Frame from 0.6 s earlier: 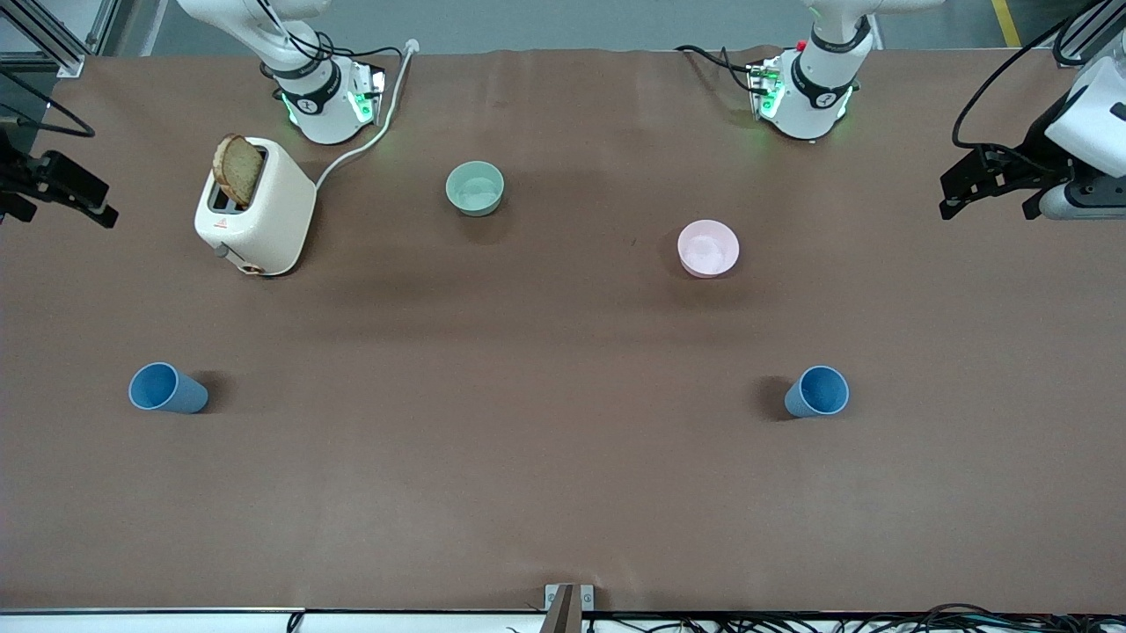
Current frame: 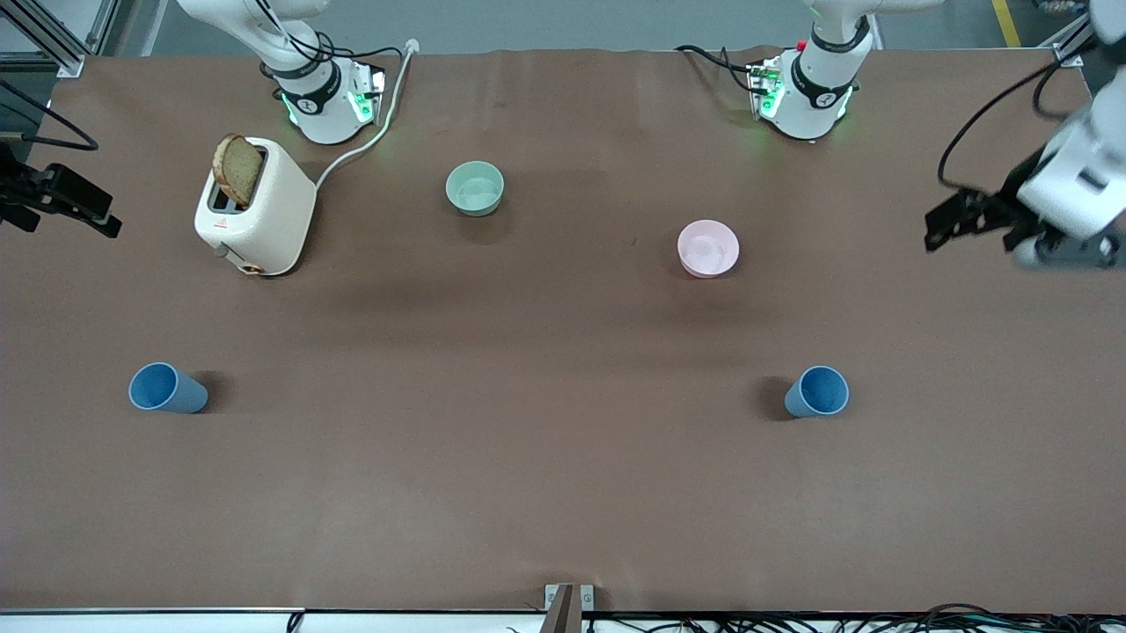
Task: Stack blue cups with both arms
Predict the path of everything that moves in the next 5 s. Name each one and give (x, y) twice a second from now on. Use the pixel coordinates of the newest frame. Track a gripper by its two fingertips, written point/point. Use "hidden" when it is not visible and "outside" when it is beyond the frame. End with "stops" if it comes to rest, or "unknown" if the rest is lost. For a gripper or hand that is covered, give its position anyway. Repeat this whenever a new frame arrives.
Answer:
blue cup: (816, 392) (816, 392) (816, 392) (804, 390) (734, 377) (612, 332) (570, 334) stops
blue cup: (167, 389) (167, 389) (167, 389) (167, 389) (167, 389) (167, 389) (169, 369) (298, 336) (434, 303) (553, 278) (558, 306)
robot's left gripper: (931, 245)/(1004, 244) (866, 364)/(922, 363) (834, 385)/(872, 385) (839, 386)/(846, 386) (756, 376)/(759, 376) (629, 324)/(631, 324) (586, 330)/(592, 329) (616, 364)/(662, 353) (861, 325)/(930, 313) (922, 260)/(995, 257) (915, 234)/(988, 231)
robot's right gripper: (40, 225)/(115, 230) (44, 228)/(118, 234) (8, 297)/(75, 304) (72, 363)/(122, 367) (114, 378)/(156, 379) (139, 381)/(150, 381) (139, 372)/(142, 372) (234, 320)/(236, 321) (445, 264)/(448, 265) (529, 270)/(531, 270) (533, 299)/(536, 299)

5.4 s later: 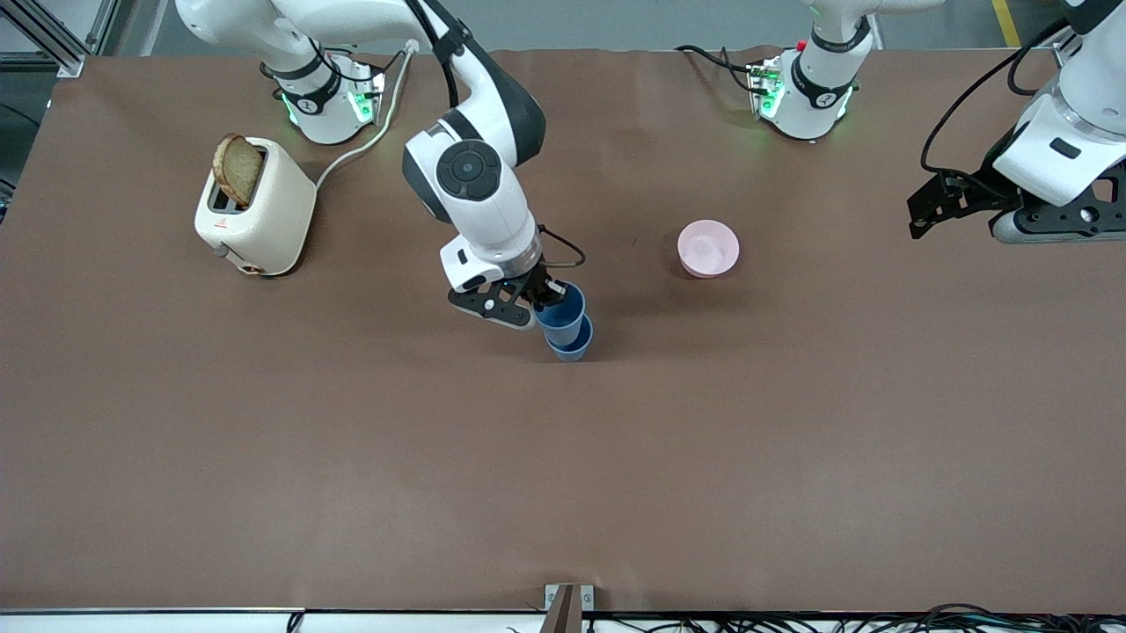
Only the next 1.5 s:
robot's right gripper: (538, 305)/(540, 306) (542, 309)/(546, 310) (513, 310)/(551, 321) (296, 322)/(352, 332)

